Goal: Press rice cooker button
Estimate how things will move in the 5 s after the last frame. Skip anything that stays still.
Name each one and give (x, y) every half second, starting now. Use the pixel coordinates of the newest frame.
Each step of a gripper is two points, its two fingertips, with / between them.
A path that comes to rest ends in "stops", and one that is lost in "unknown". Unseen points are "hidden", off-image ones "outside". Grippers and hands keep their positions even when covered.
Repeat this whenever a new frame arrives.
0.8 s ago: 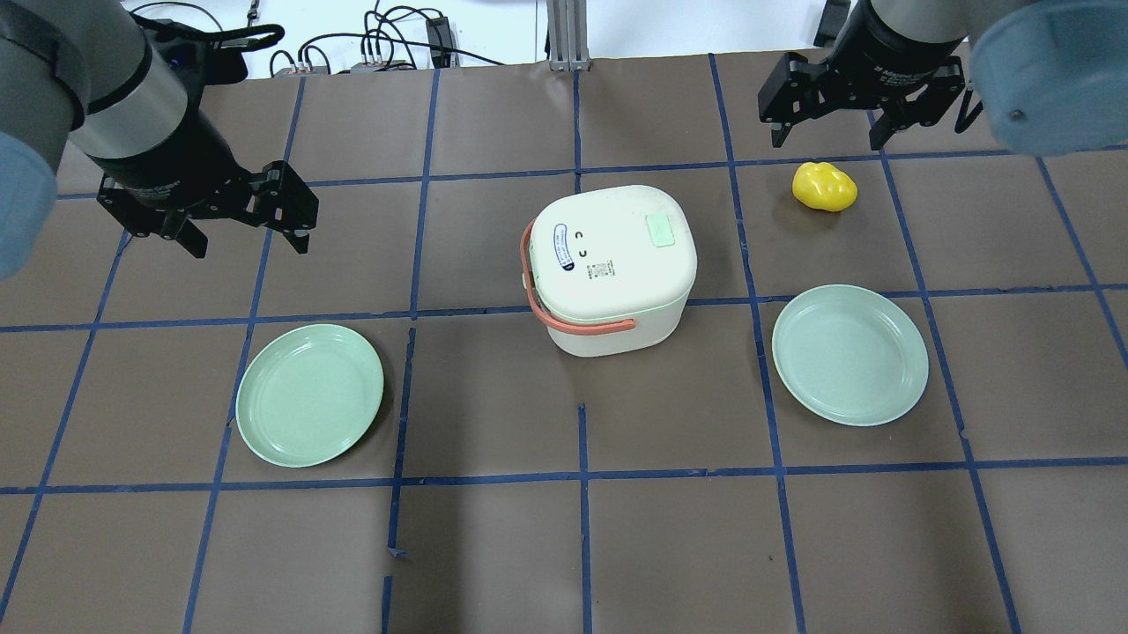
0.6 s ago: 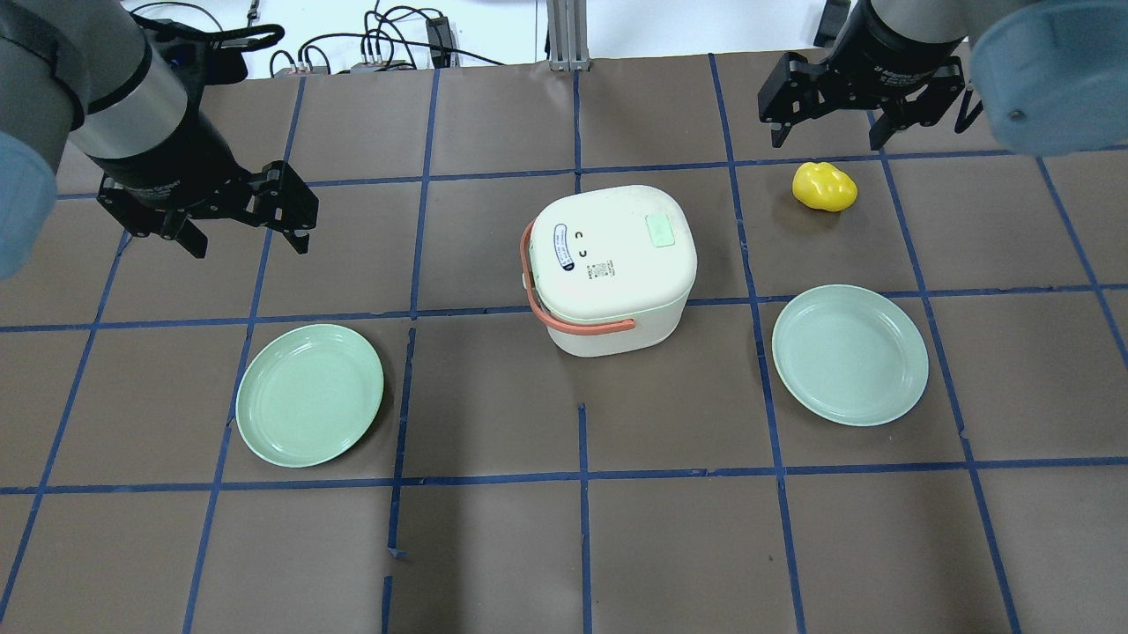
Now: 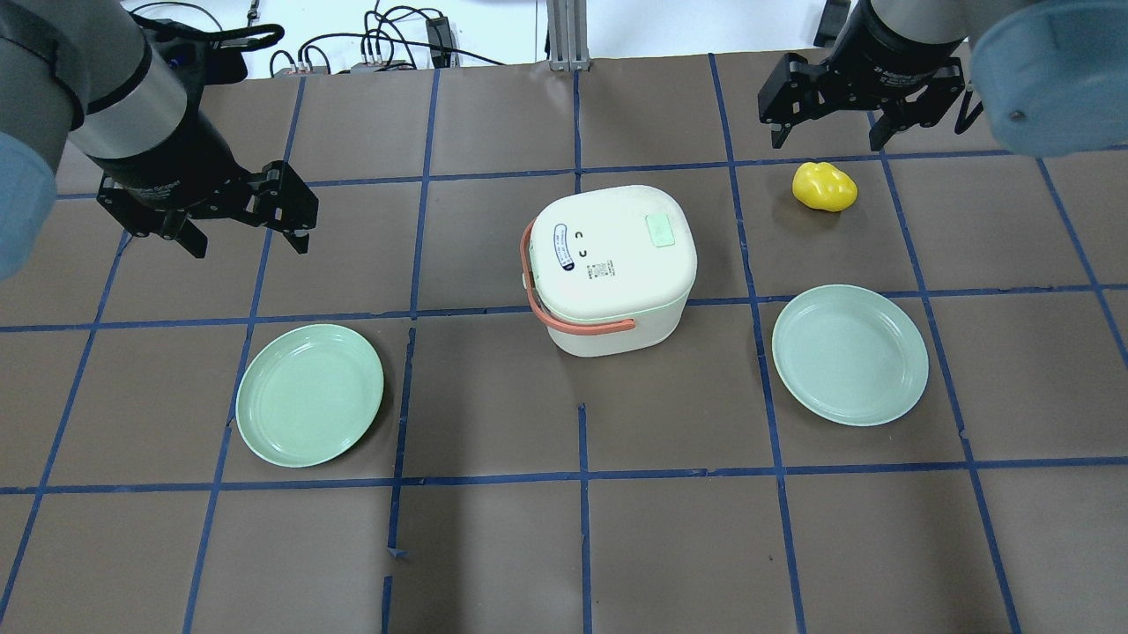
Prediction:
robot's right gripper: (780, 139)/(871, 142) (780, 138)/(868, 141) (788, 146)/(823, 148) (728, 166)/(728, 166) (696, 191)/(697, 191) (682, 203)/(682, 203) (673, 207)/(673, 207) (663, 212)/(663, 212) (662, 219)/(662, 219) (662, 217)/(663, 217) (656, 203)/(682, 201)

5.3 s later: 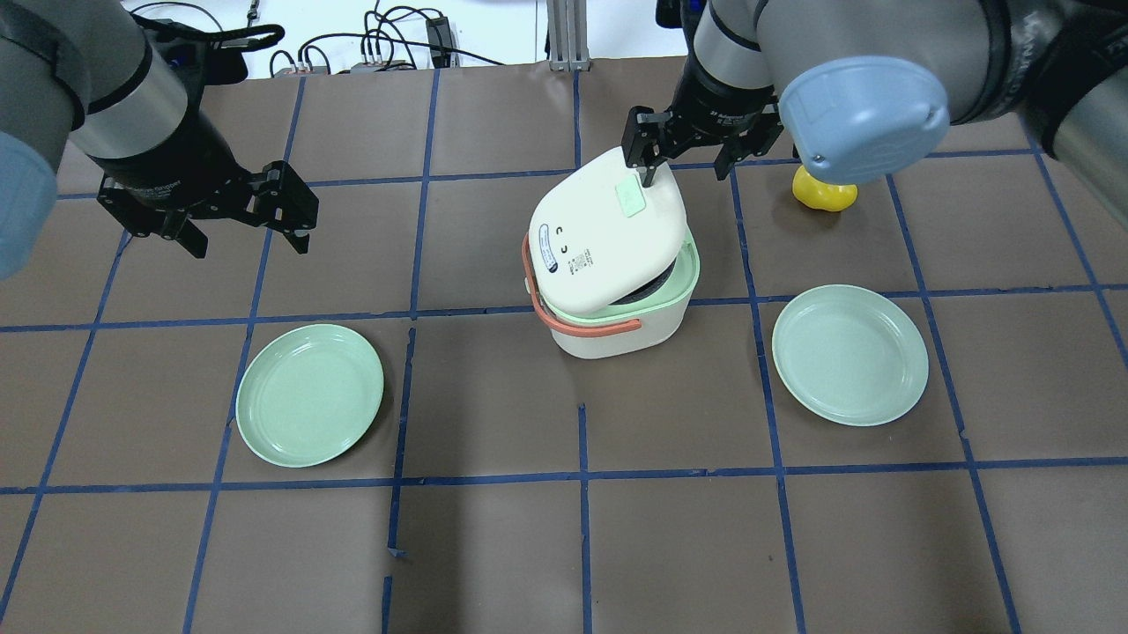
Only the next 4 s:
white rice cooker lid: (608, 231) (542, 218) stops
robot's right gripper: (650, 181)/(713, 176) (690, 121)/(773, 118) (743, 107)/(826, 109) (767, 110)/(853, 109) (771, 116)/(859, 115) (775, 111)/(865, 110) (776, 119)/(867, 118) (777, 149)/(868, 148) (777, 161)/(869, 160)

